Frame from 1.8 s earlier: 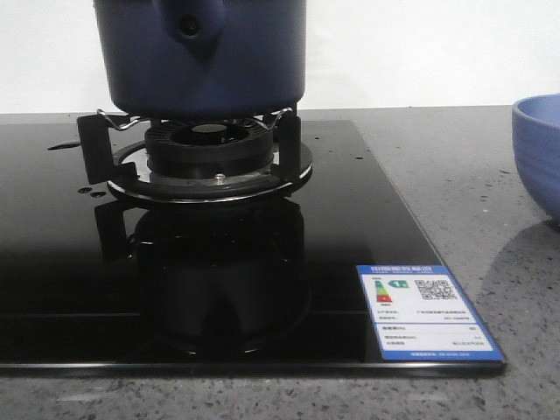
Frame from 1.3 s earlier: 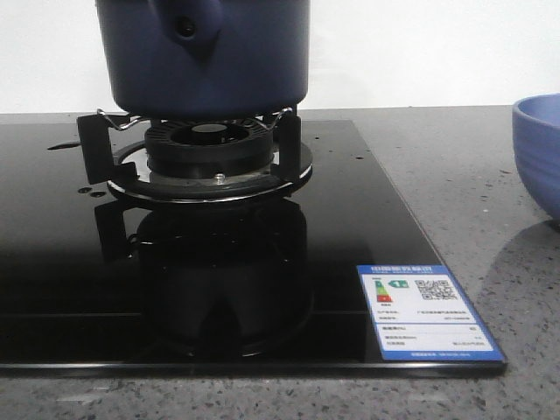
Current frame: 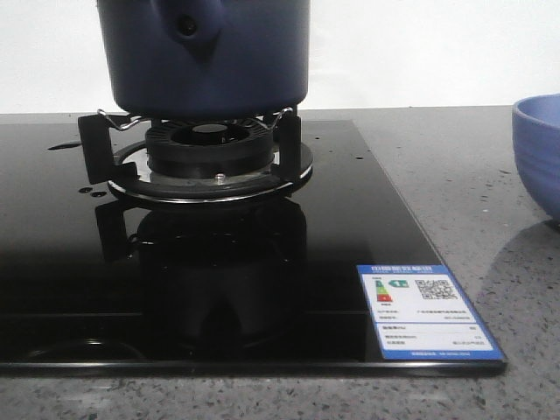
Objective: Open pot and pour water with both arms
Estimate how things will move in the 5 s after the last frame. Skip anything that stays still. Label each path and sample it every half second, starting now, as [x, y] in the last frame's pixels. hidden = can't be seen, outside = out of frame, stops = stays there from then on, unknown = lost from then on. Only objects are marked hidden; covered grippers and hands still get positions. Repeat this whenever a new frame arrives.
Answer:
light blue bowl: [539, 152] [539, 152] [539, 152] [539, 152] [537, 152] [533, 74] hidden hidden hidden hidden hidden

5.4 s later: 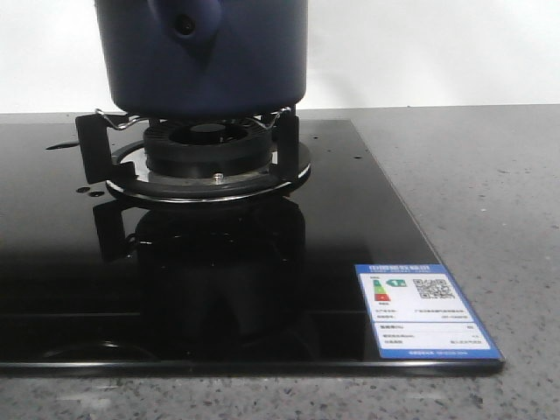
light blue bowl: hidden hidden hidden hidden hidden [507, 89] [510, 134] [516, 149] stops

